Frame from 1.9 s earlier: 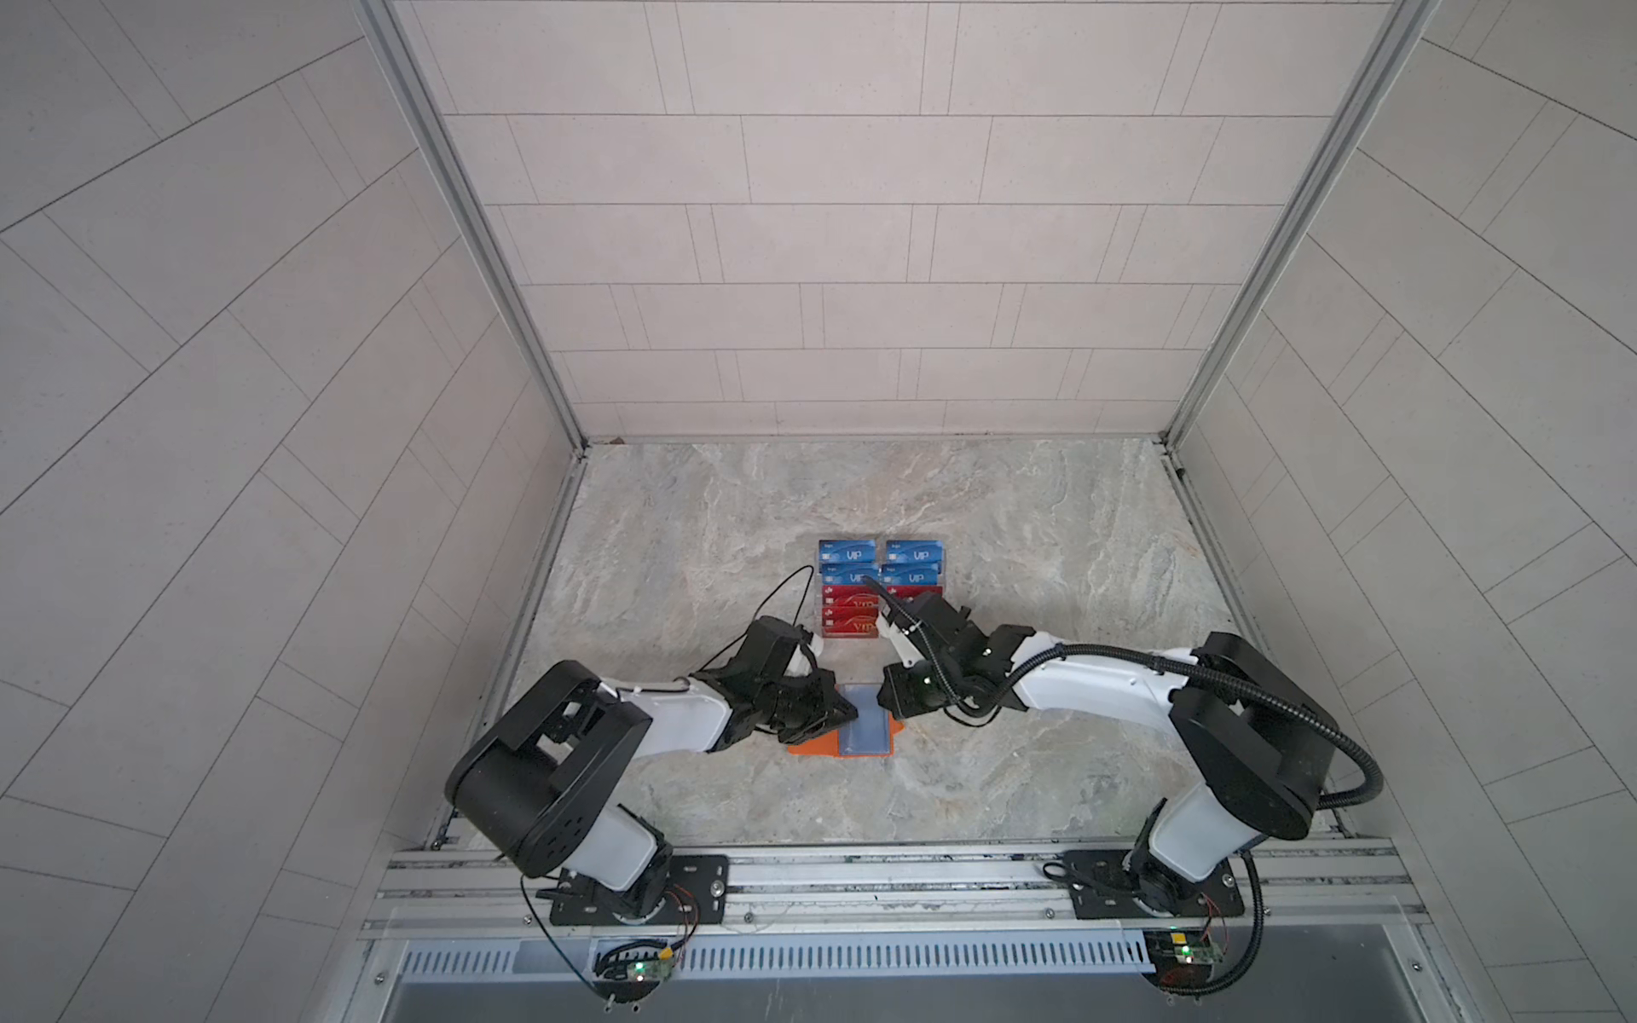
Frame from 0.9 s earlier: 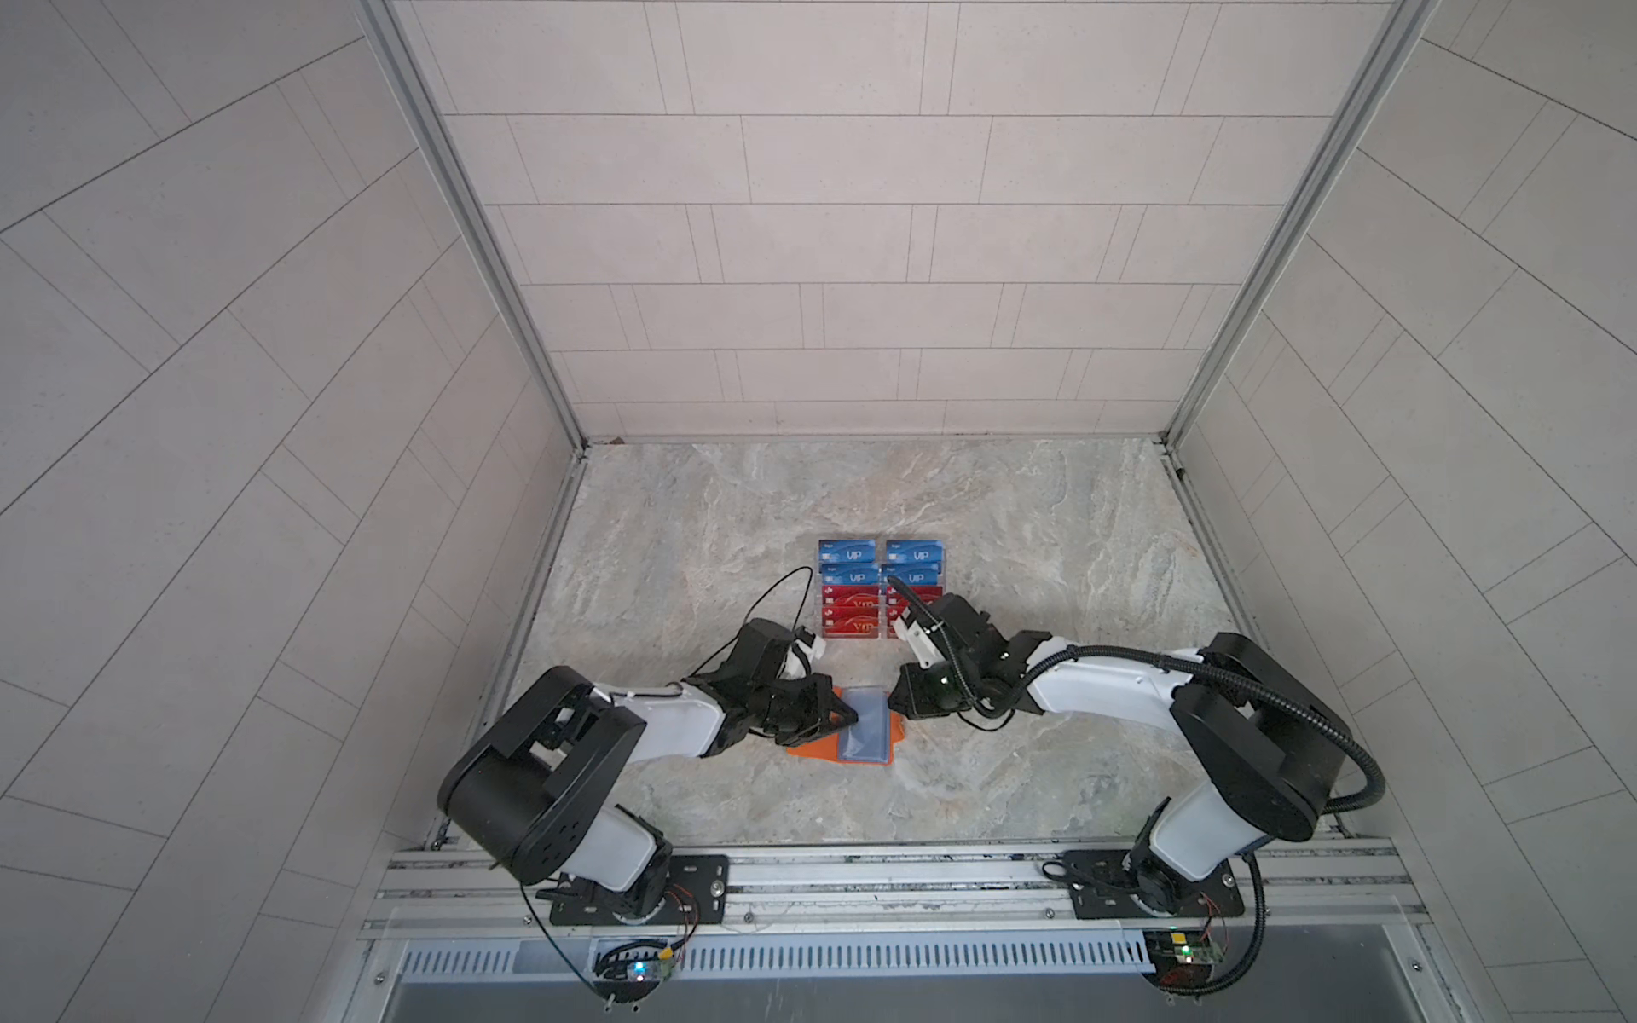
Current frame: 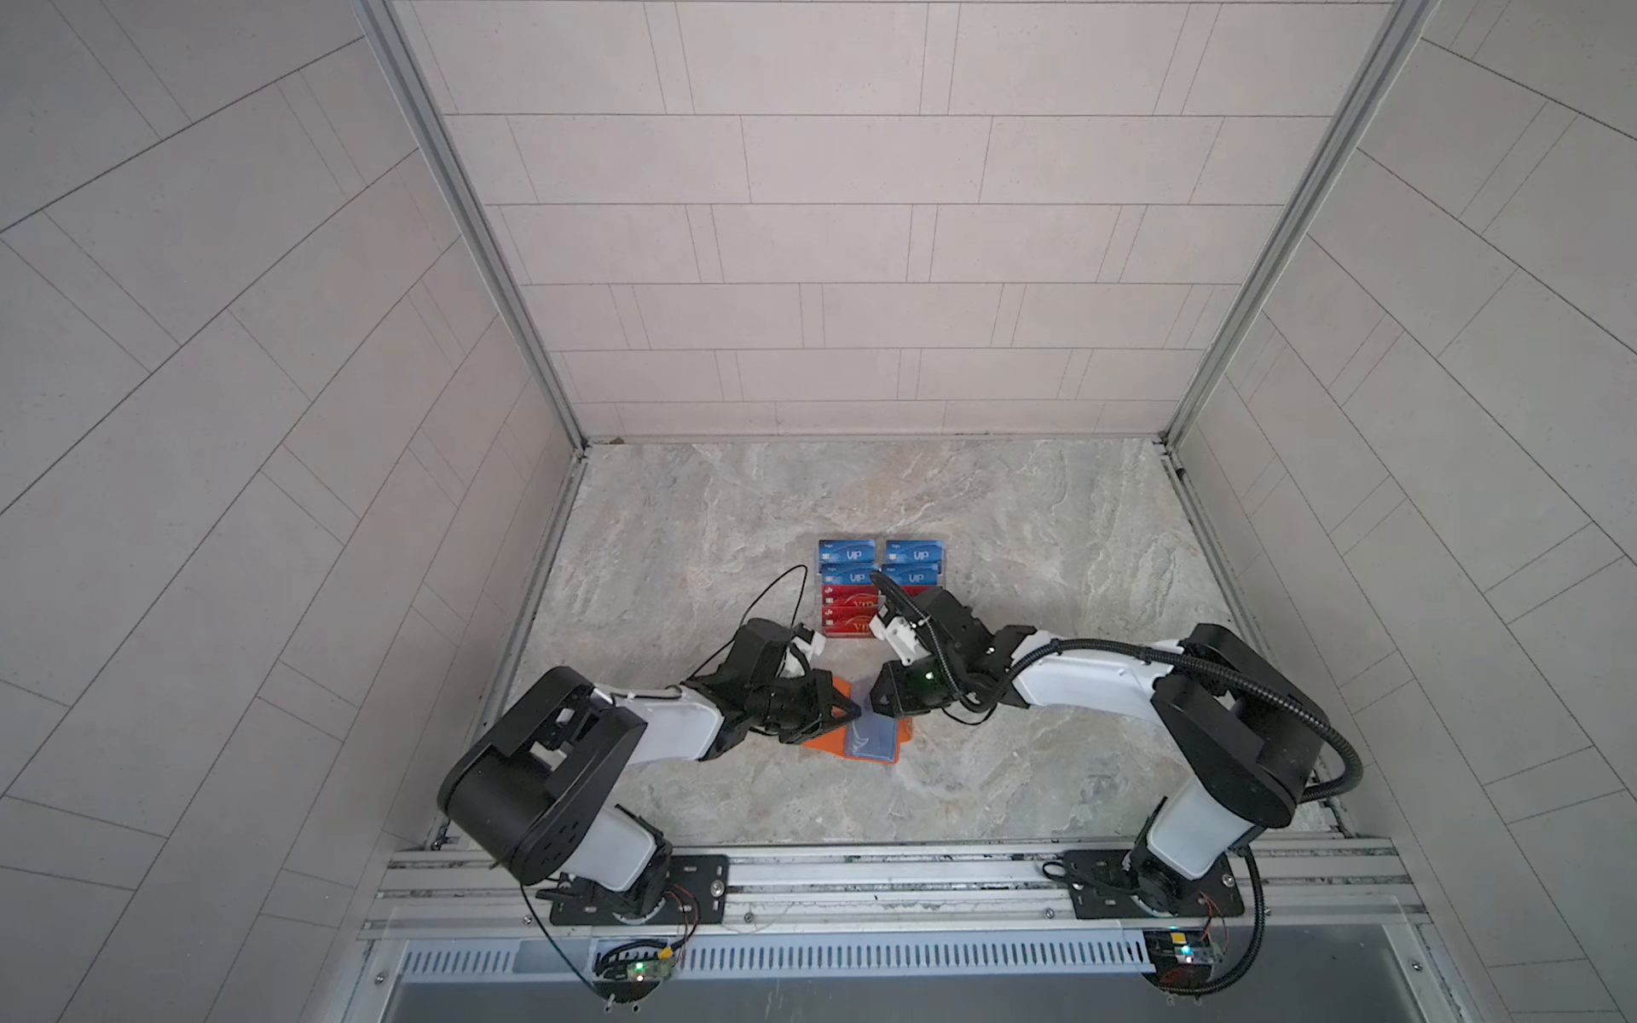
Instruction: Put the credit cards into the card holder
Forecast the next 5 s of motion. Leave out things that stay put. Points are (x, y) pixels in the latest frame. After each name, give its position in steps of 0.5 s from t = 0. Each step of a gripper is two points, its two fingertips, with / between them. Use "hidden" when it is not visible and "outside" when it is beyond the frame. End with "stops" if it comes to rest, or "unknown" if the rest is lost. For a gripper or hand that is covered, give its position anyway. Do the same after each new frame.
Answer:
left gripper: (862, 714)/(859, 708) (870, 714)/(867, 708) (861, 725)/(874, 708) (854, 725)/(868, 707) (838, 720)/(851, 702) (816, 713)/(828, 695) (804, 715)/(817, 698) (811, 726)/(818, 716) (816, 709)/(827, 695) (831, 701)/(842, 691) (831, 709)/(840, 698)
right gripper: (872, 701)/(883, 714) (883, 711)/(890, 724) (883, 713)/(890, 726) (869, 717)/(878, 728) (856, 721)/(866, 730) (846, 724)/(856, 732) (838, 723)/(848, 730) stops

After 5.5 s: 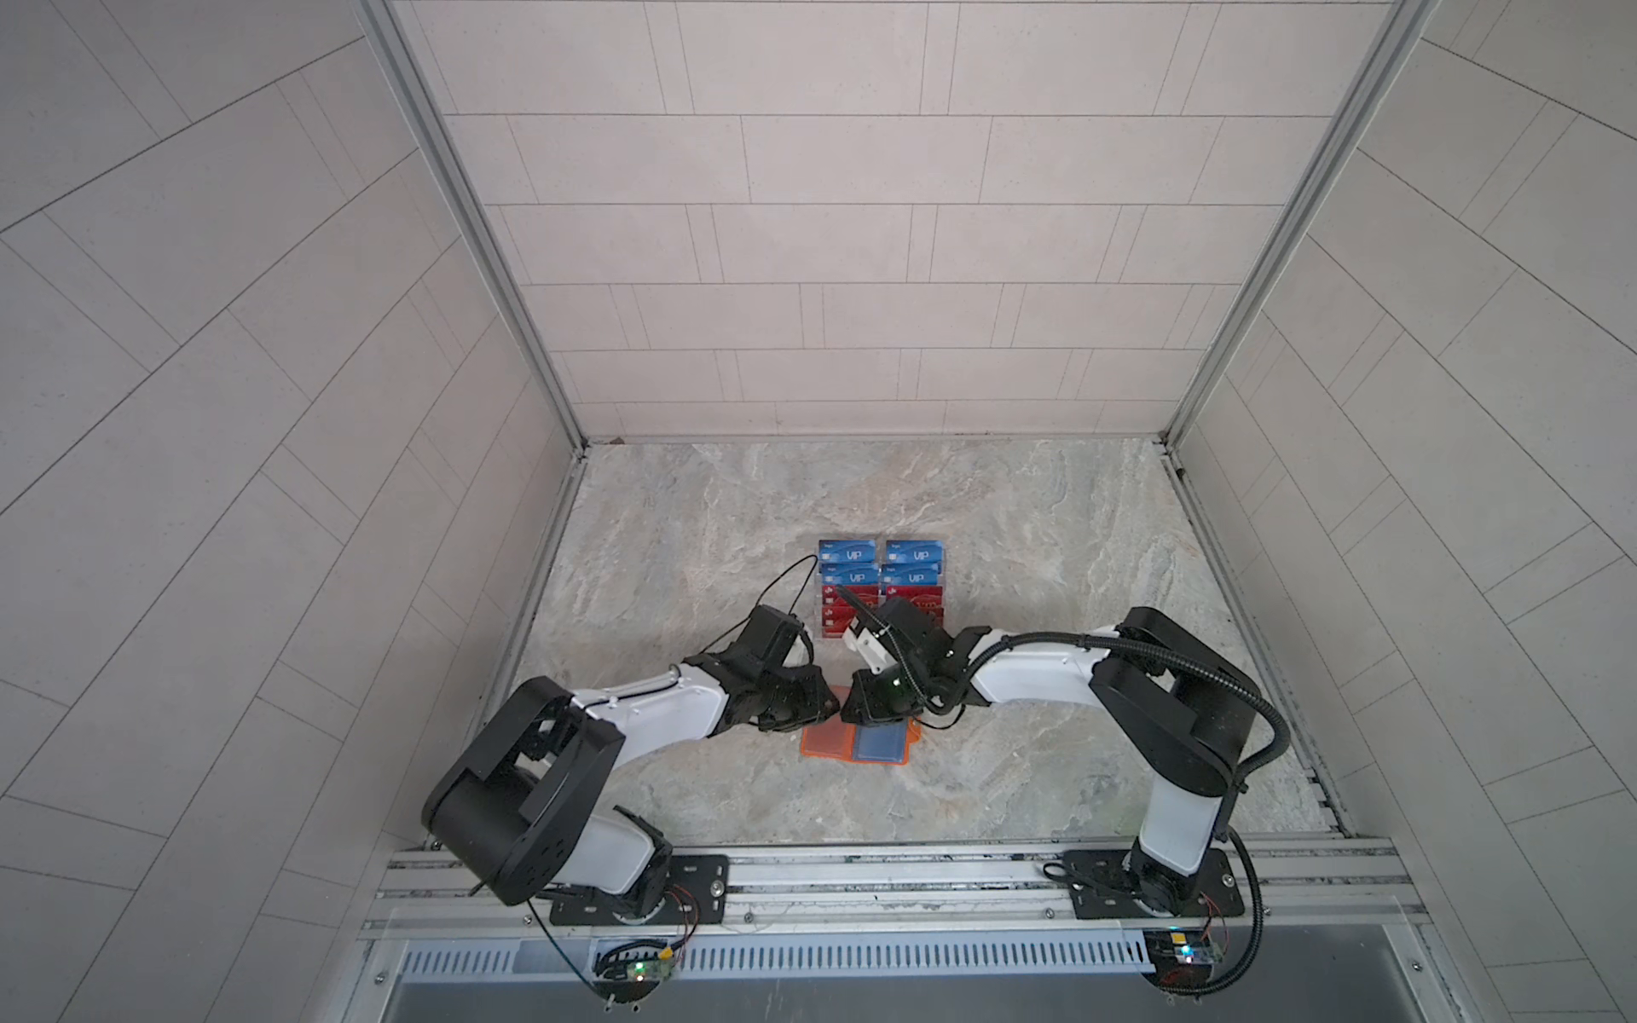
right gripper: (842, 714)/(849, 721) (846, 639)/(859, 649) (878, 601)/(893, 611) (892, 604)/(907, 614) (896, 610)/(913, 620) stops

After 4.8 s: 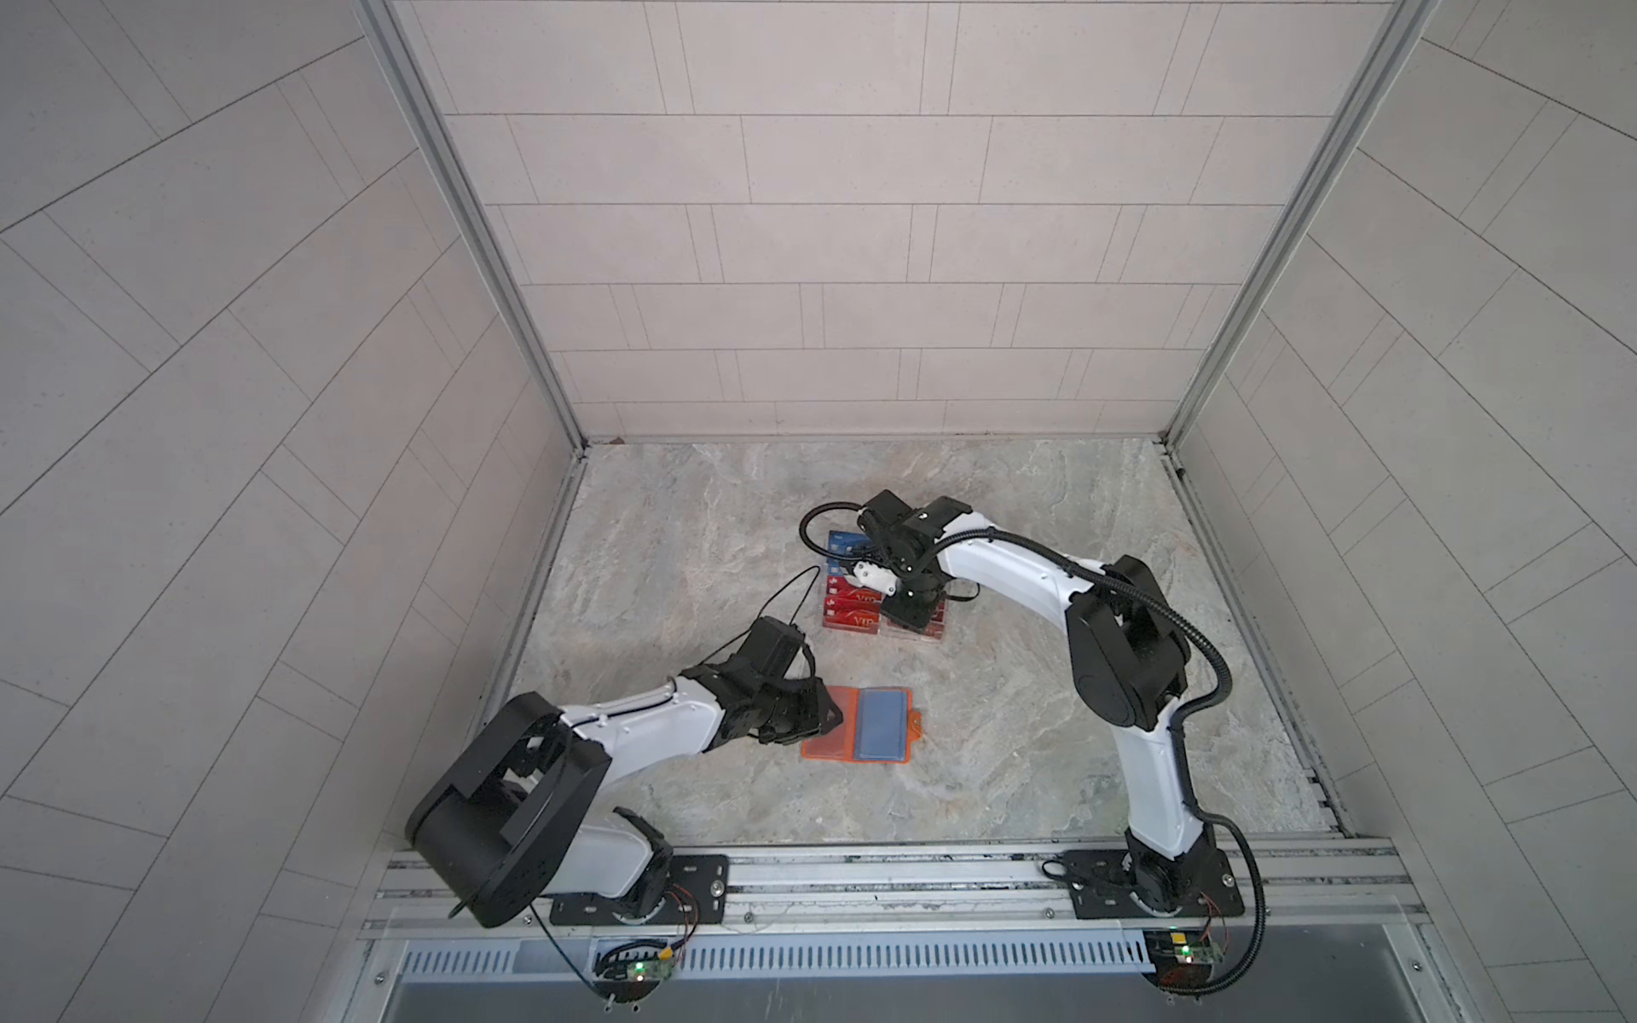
red credit card: (913, 621) (914, 617) (916, 606) (908, 603) (894, 636) (878, 721) (865, 727) (867, 731) (863, 729) (859, 721) (852, 719)
left gripper: (834, 726)/(842, 716) (836, 726)/(844, 716) (834, 726)/(842, 716) (834, 726)/(842, 716) (832, 728)/(840, 717) (829, 734)/(836, 721) (829, 734)/(836, 721) (829, 734)/(836, 721) (829, 734)/(836, 721) (827, 734)/(834, 722) (795, 739)/(803, 726)
right gripper: (893, 619)/(908, 627) (899, 617)/(908, 622) (903, 606)/(911, 611) (903, 594)/(910, 599) (894, 621)/(899, 626) (879, 705)/(884, 710) (870, 709)/(875, 715) (872, 714)/(877, 719) (868, 711)/(874, 716) (864, 703)/(869, 708) (857, 703)/(862, 708)

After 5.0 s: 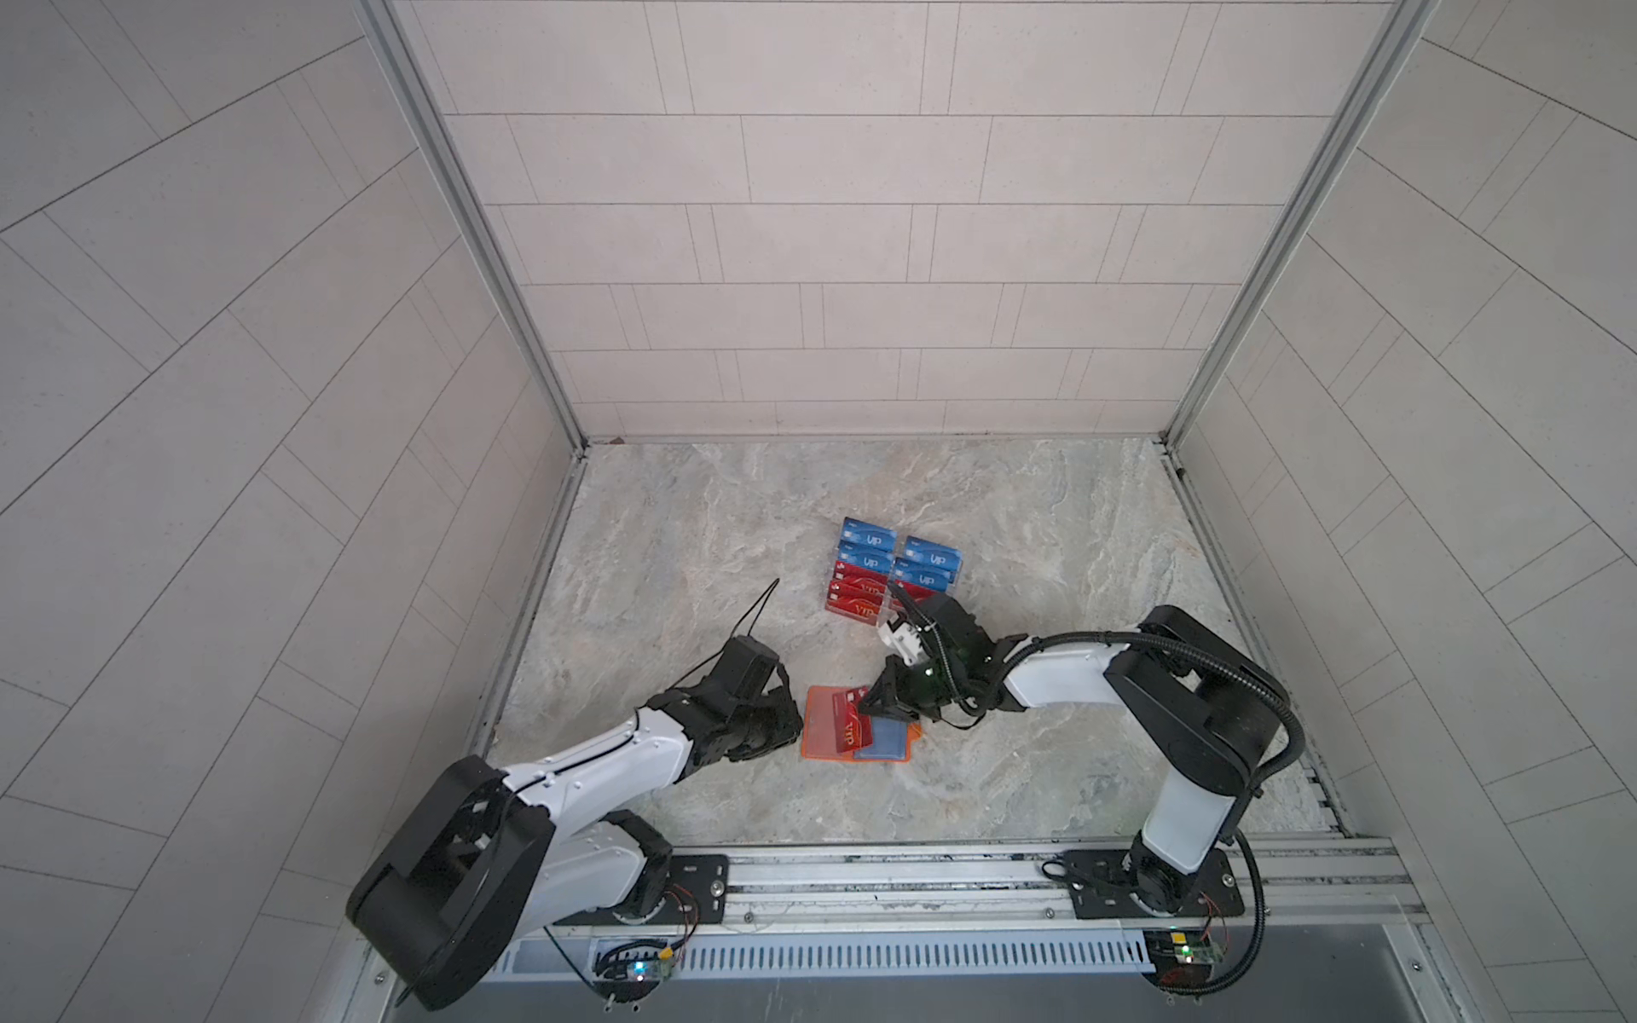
orange card holder: (857, 724) (862, 721) (885, 719) stops
left gripper: (795, 739)/(803, 726) (803, 737)/(808, 726) (816, 742)/(824, 731) (829, 734)/(836, 724) (831, 731)/(839, 721) (835, 731)/(842, 721) (832, 731)/(838, 721) (826, 718)/(835, 706) (855, 710)/(865, 699) (903, 714)/(913, 704) (905, 720)/(917, 710)
right gripper: (857, 703)/(862, 708) (849, 706)/(854, 711) (857, 708)/(862, 716) (854, 714)/(862, 721) (854, 716)/(862, 724) (866, 716)/(875, 725) (883, 703)/(895, 715) (907, 691)/(920, 704) (923, 699)/(935, 711) (931, 716)/(941, 726) (933, 716)/(943, 728)

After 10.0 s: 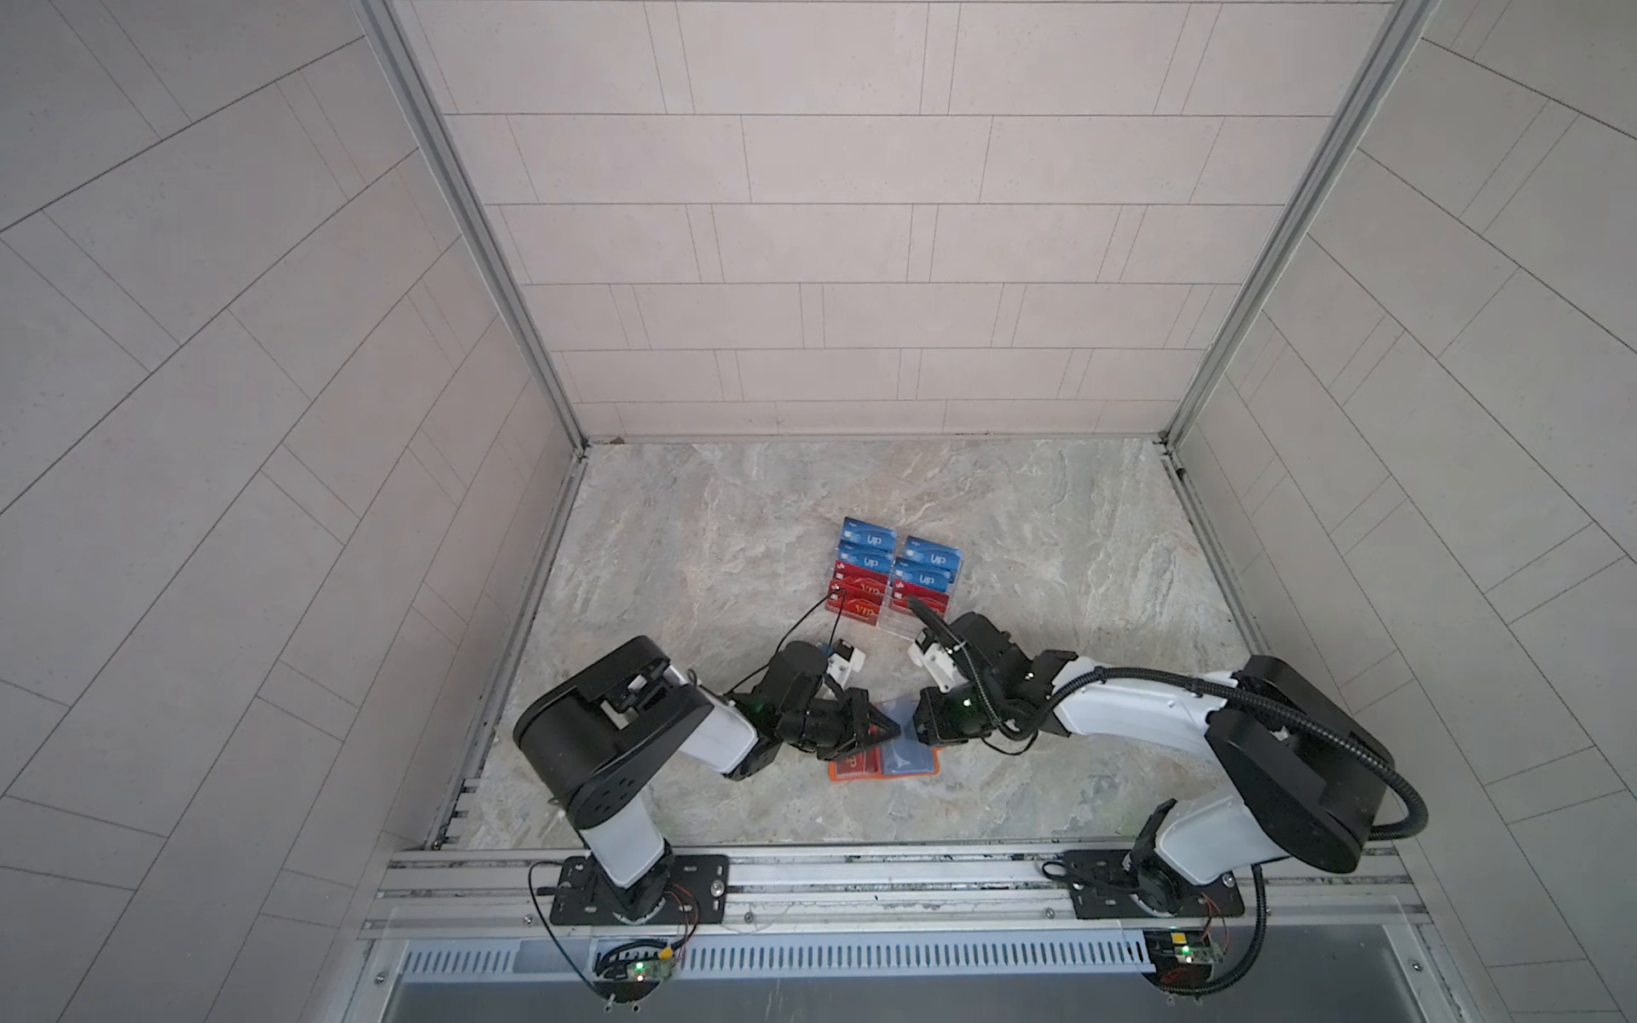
left gripper: (895, 737)/(900, 729) (878, 739)/(907, 719) (861, 735)/(892, 717) (832, 732)/(849, 715) (847, 744)/(859, 731) stops
right gripper: (916, 731)/(926, 744) (909, 733)/(919, 746) (893, 729)/(905, 741) (864, 725)/(874, 733) (858, 690)/(871, 700) (846, 625)/(861, 635) (838, 586)/(854, 596) stops

